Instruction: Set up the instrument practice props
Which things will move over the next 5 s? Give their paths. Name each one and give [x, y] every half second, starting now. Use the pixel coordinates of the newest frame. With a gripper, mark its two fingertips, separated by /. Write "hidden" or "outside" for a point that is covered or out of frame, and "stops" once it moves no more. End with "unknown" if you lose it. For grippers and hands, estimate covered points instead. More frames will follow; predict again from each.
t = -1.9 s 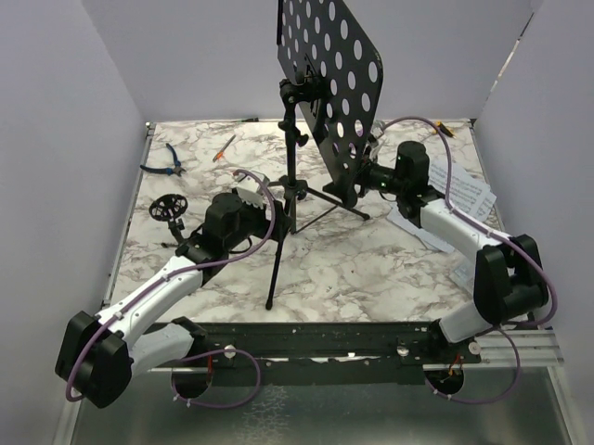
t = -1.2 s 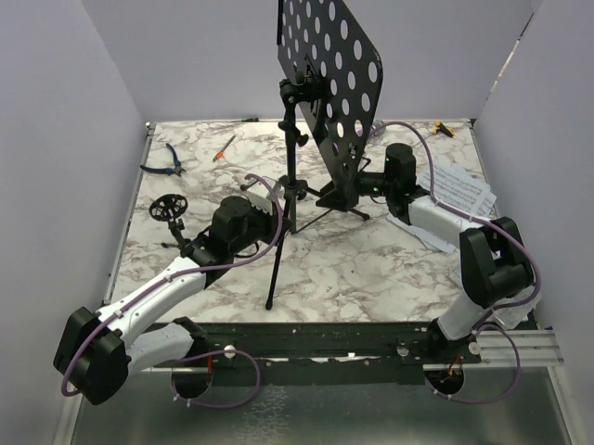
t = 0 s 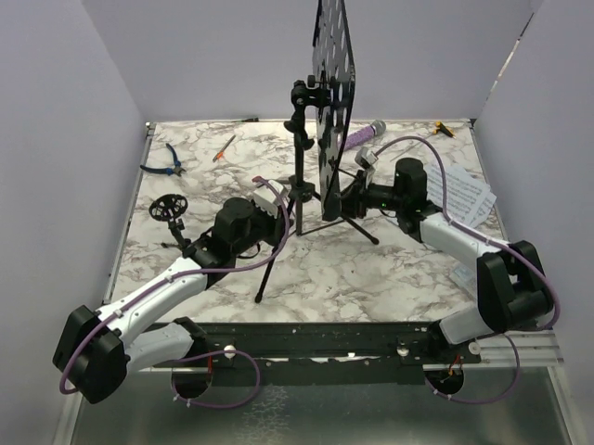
black tripod music stand: [319, 139] [321, 129] [323, 120] [321, 113] [315, 108] [314, 105] [318, 109] [313, 119] stops
robot's left gripper: [289, 218]/[291, 219] [296, 201]/[299, 203] [298, 187]/[300, 189] [291, 176]/[293, 178] [290, 168]/[292, 170] [291, 162]/[293, 164] [287, 160]/[306, 177] [261, 168]/[292, 182] [265, 187]/[294, 198] [291, 211]/[309, 223] [301, 224]/[307, 227]
robot's right gripper: [326, 207]/[327, 204] [335, 209]/[337, 206] [329, 209]/[330, 207] [313, 209]/[314, 207] [302, 208]/[304, 206] [300, 203]/[301, 201] [289, 226]/[297, 216] [284, 249]/[295, 233] [294, 252]/[307, 235] [312, 239]/[326, 227] [311, 217]/[325, 207]

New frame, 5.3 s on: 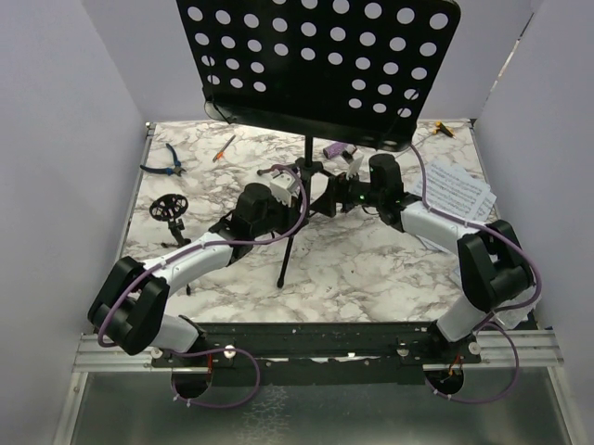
black tripod music stand: [314, 114] [317, 102] [326, 91] stops
wrinkled sheet music page: [443, 206] [443, 206] [443, 206] [443, 206] [443, 206] [443, 206] [443, 206] [439, 207] [404, 218] [386, 227] [383, 228]
flat sheet music page: [445, 208] [445, 208] [445, 208] [445, 208] [445, 208] [445, 208] [445, 208] [442, 208] [405, 217] [386, 226] [384, 227]
robot's left gripper: [306, 220]/[308, 221] [310, 205]/[313, 206] [321, 190]/[324, 191] [318, 184]/[324, 185] [300, 179]/[328, 182] [271, 186]/[300, 188] [299, 202]/[324, 213] [313, 209]/[336, 226] [315, 209]/[339, 226] [317, 213]/[340, 229] [321, 219]/[344, 236]
robot's right gripper: [311, 206]/[325, 198] [310, 191]/[324, 184] [324, 188]/[342, 182] [333, 212]/[352, 208] [334, 213]/[355, 207] [357, 208]/[378, 208] [393, 199]/[416, 209] [384, 208]/[407, 219] [343, 224]/[362, 231] [350, 227]/[374, 234] [388, 224]/[413, 238]

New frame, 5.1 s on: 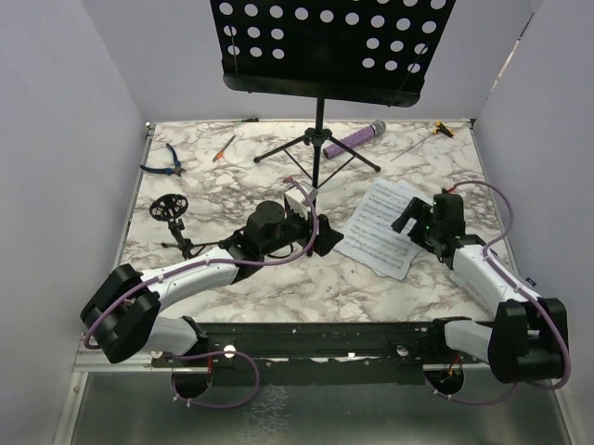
wrinkled sheet music page: [382, 228] [380, 227] [372, 224] [363, 221] [357, 218] [351, 218] [349, 219] [355, 214] [365, 215] [362, 219] [348, 214]
robot's left gripper: [321, 219]/[343, 236] [320, 221]/[343, 238] [320, 221]/[343, 237] [319, 220]/[342, 237] [317, 220]/[341, 236] [316, 220]/[340, 236] [314, 220]/[339, 236] [310, 220]/[335, 234] [305, 212]/[329, 219] [302, 205]/[319, 211] [303, 205]/[313, 216]
robot's right gripper: [394, 224]/[419, 239] [407, 219]/[429, 238] [396, 203]/[411, 218] [389, 209]/[401, 221] [381, 204]/[388, 214] [368, 204]/[374, 210] [359, 203]/[362, 206] [365, 199]/[365, 199] [387, 203]/[387, 203] [380, 212]/[380, 212] [370, 208]/[370, 208]

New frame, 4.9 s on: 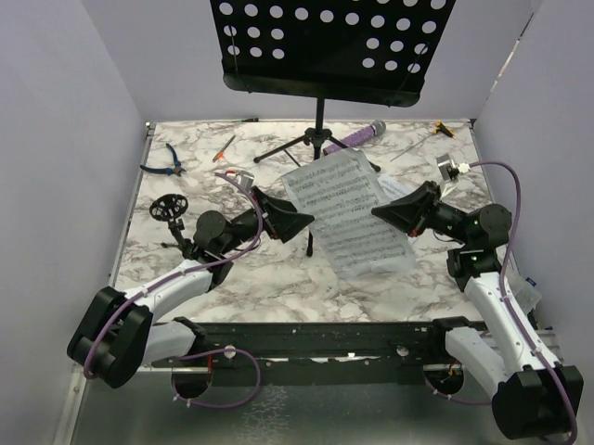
wrinkled sheet music page: [349, 214] [338, 212] [332, 242] [328, 235] [328, 227] [331, 230] [338, 226] [351, 203] [359, 177] [357, 169] [345, 175]
robot's left gripper: [302, 204]/[313, 215] [311, 209]/[312, 215] [312, 213]/[312, 213] [311, 206]/[311, 206] [312, 200]/[312, 200] [308, 192]/[317, 210] [301, 195]/[315, 209] [292, 196]/[312, 208] [283, 176]/[307, 192] [296, 159]/[316, 178] [321, 177]/[324, 186]
robot's right gripper: [373, 208]/[373, 208] [362, 202]/[362, 202] [359, 206]/[361, 201] [355, 218]/[361, 201] [339, 232]/[340, 221] [342, 226]/[342, 226] [349, 225]/[349, 225] [360, 205]/[360, 205] [369, 180]/[369, 180] [364, 175]/[364, 175] [357, 176]/[357, 176]

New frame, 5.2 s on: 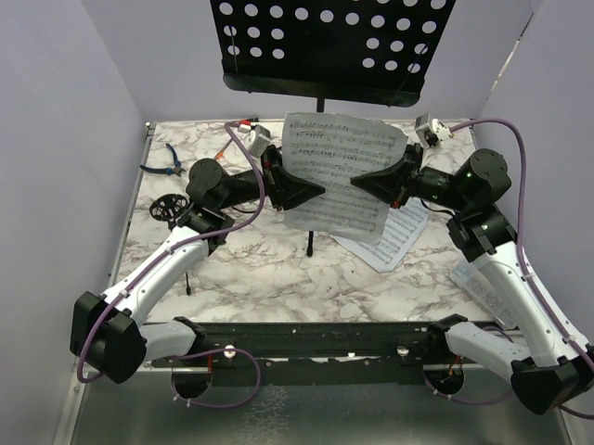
wrinkled sheet music page: [340, 177] [336, 178] [329, 165] [321, 126] [319, 79] [328, 58] [336, 37] [345, 31] [360, 33] [375, 36] [385, 38]
robot's left gripper: [322, 179]/[324, 187] [324, 188]/[324, 188] [319, 181]/[319, 181] [311, 143]/[311, 143] [308, 95]/[308, 95] [314, 60]/[314, 60] [319, 42]/[319, 42] [326, 32]/[326, 32] [335, 35]/[335, 35] [357, 48]/[357, 48] [356, 42]/[364, 55]
robot's right gripper: [352, 177]/[352, 177] [350, 180]/[352, 175] [355, 173]/[374, 158] [372, 142]/[399, 131] [393, 97]/[420, 94] [398, 76]/[414, 76] [401, 73]/[402, 73] [399, 77]/[400, 77] [396, 83]/[397, 83] [387, 83]/[387, 83] [382, 81]/[382, 81]

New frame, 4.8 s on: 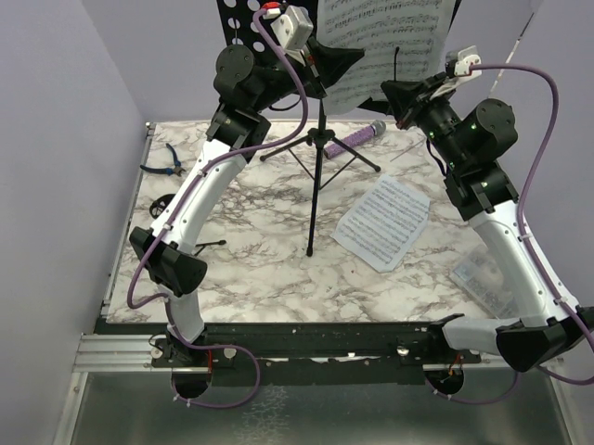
wrinkled sheet music page: [382, 38] [386, 38] [387, 36] [388, 32] stops
robot's left gripper: [360, 48]/[361, 48] [345, 42]/[359, 58] [336, 46]/[339, 48] [339, 38]/[339, 38] [336, 37]/[342, 42] [322, 32]/[348, 54] [304, 46]/[338, 73] [297, 73]/[329, 97] [302, 121]/[328, 143] [298, 184]/[320, 197] [292, 219]/[313, 222]
robot's right gripper: [383, 82]/[384, 82] [382, 80]/[383, 79] [384, 79]/[384, 78] [379, 80]/[380, 80] [376, 78]/[377, 78] [374, 79]/[378, 77] [371, 78]/[387, 73] [371, 85]/[398, 75] [373, 119]/[401, 108] [358, 192]/[380, 184] [356, 225]/[379, 228]

